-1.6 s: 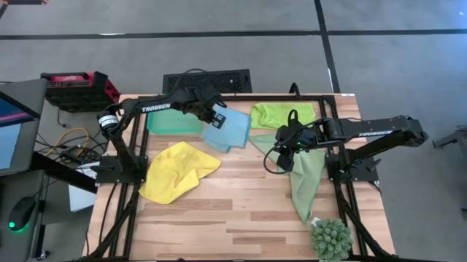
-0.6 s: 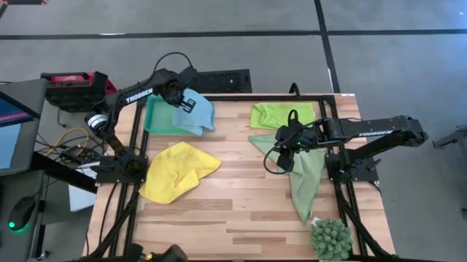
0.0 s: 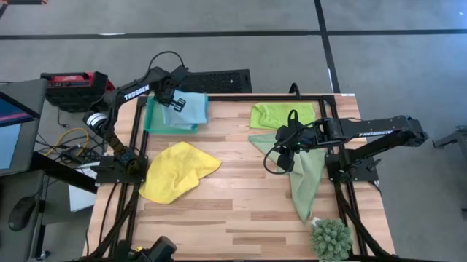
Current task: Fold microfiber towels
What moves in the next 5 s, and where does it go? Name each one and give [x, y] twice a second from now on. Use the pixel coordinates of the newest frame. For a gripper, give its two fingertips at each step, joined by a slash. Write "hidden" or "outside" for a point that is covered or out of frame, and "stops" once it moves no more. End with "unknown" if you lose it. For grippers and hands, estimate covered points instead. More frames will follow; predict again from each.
light blue towel: [185, 110] [181, 111] [177, 111] [173, 112] stops
yellow towel: [177, 172] [177, 172] [177, 172] [177, 172] [177, 172] [177, 172] [177, 172] [177, 172] [177, 172] [178, 174] [191, 181]
robot's left gripper: [163, 103]/[163, 103] [160, 104]/[160, 104] [157, 104]/[157, 104] [156, 105]/[156, 106] [154, 104]/[159, 107] [174, 118]/[179, 122] [172, 151]/[178, 155] [176, 174]/[182, 177] [181, 178]/[187, 181] [189, 185]/[194, 189] [207, 197]/[210, 202]
robot's right gripper: [273, 150]/[275, 145] [273, 152]/[275, 147] [273, 153]/[275, 147] [273, 153]/[275, 147] [273, 153]/[275, 147] [273, 153]/[275, 147] [274, 153]/[275, 147] [274, 154]/[275, 148] [268, 152]/[269, 147] [265, 152]/[266, 146] [264, 151]/[265, 145]

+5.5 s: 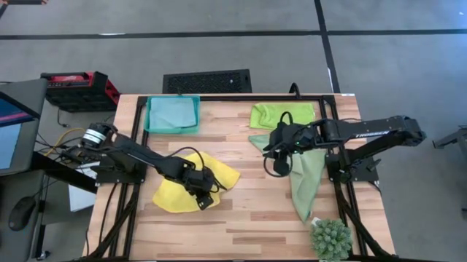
robot's left gripper: [205, 195]/[208, 200] [188, 184]/[192, 189] [186, 179]/[190, 184] [186, 179]/[190, 184] [186, 179]/[190, 184] [186, 179]/[190, 184] [186, 179]/[190, 184] [186, 179]/[190, 184] [186, 178]/[191, 182] [183, 184]/[188, 188] [177, 187]/[183, 189]
robot's right gripper: [263, 156]/[263, 151] [246, 171]/[246, 165] [239, 178]/[238, 173] [236, 178]/[236, 173] [236, 177]/[236, 171] [237, 178]/[237, 172] [240, 174]/[242, 165] [239, 176]/[241, 168] [241, 173]/[241, 170] [244, 170]/[244, 170] [244, 170]/[244, 170]

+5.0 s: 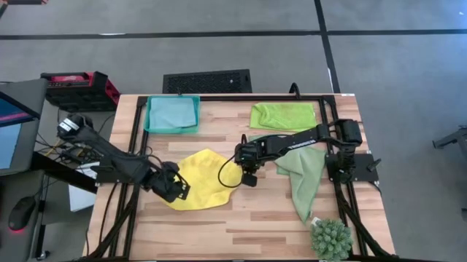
robot's left gripper: [177, 187]/[183, 189] [167, 197]/[173, 199] [157, 197]/[163, 198] [159, 197]/[166, 199] [163, 197]/[163, 197] [169, 197]/[169, 197] [170, 192]/[170, 192] [169, 193]/[169, 193] [169, 190]/[169, 190] [172, 188]/[172, 188] [172, 187]/[172, 187]
robot's right gripper: [244, 170]/[244, 170] [244, 170]/[244, 170] [244, 170]/[244, 170] [244, 170]/[244, 170] [244, 170]/[244, 170] [245, 168]/[245, 168] [243, 167]/[243, 164] [247, 182]/[250, 174] [239, 202]/[242, 195] [227, 203]/[233, 197] [221, 203]/[227, 196]

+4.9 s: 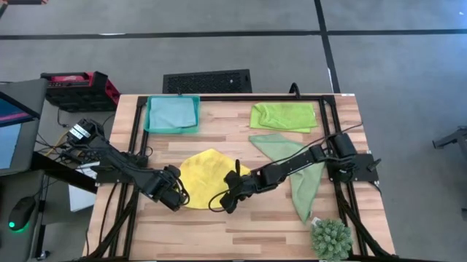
yellow towel: [210, 180] [210, 180] [209, 182] [209, 185] [207, 180] [211, 153] [215, 142] [219, 156] [220, 160] [220, 162] [220, 163]
robot's left gripper: [172, 187]/[172, 187] [172, 187]/[172, 187] [172, 187]/[172, 187] [173, 188]/[173, 188] [180, 175]/[180, 175] [184, 150]/[184, 150] [188, 144]/[188, 144] [190, 164]/[190, 164] stops
robot's right gripper: [221, 202]/[227, 196] [221, 210]/[226, 203] [222, 208]/[223, 206] [224, 208]/[225, 208] [226, 188]/[226, 188] [238, 149]/[238, 148] [244, 138]/[245, 138] [245, 165]/[245, 165] [244, 174]/[245, 172] [244, 189]/[246, 185] [242, 195]/[244, 192]

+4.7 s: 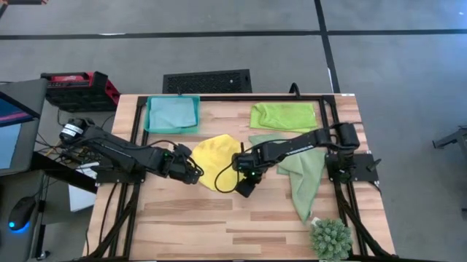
yellow towel: [220, 163] [220, 164] [220, 164] [220, 165] [220, 165] [220, 165] [220, 165] [221, 170] [224, 178] stops
robot's left gripper: [190, 165]/[190, 165] [189, 166]/[189, 166] [189, 166]/[189, 166] [189, 167]/[189, 167] [186, 172]/[186, 173] [182, 175]/[188, 178] [187, 161]/[194, 164] [187, 159]/[193, 161] [191, 156]/[197, 159] [187, 165]/[193, 168] [180, 171]/[186, 173]
robot's right gripper: [246, 192]/[248, 189] [241, 192]/[244, 189] [245, 189]/[248, 186] [246, 188]/[248, 184] [248, 179]/[250, 176] [247, 164]/[249, 160] [233, 161]/[234, 158] [238, 171]/[239, 167] [243, 180]/[244, 176] [246, 162]/[247, 158] [246, 157]/[247, 153]

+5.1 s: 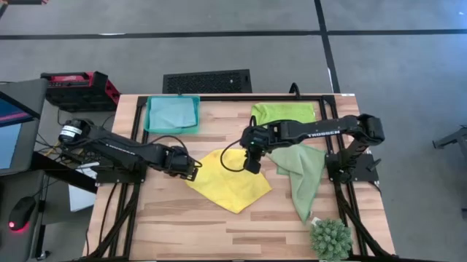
yellow towel: [227, 180] [227, 180] [226, 179] [226, 179] [229, 178] [234, 179] stops
robot's left gripper: [180, 171]/[187, 173] [181, 170]/[188, 173] [182, 173]/[188, 176] [183, 174]/[184, 174] [202, 166]/[202, 166] [212, 162]/[212, 162] [216, 166]/[216, 166] [218, 165]/[218, 165] [220, 162]/[220, 162] [217, 164]/[217, 164] [217, 155]/[217, 155]
robot's right gripper: [245, 156]/[247, 152] [245, 155]/[247, 151] [245, 154]/[246, 150] [245, 149]/[246, 145] [242, 150]/[243, 145] [233, 159]/[231, 150] [232, 160]/[228, 152] [228, 162]/[225, 154] [228, 167]/[223, 160] stops

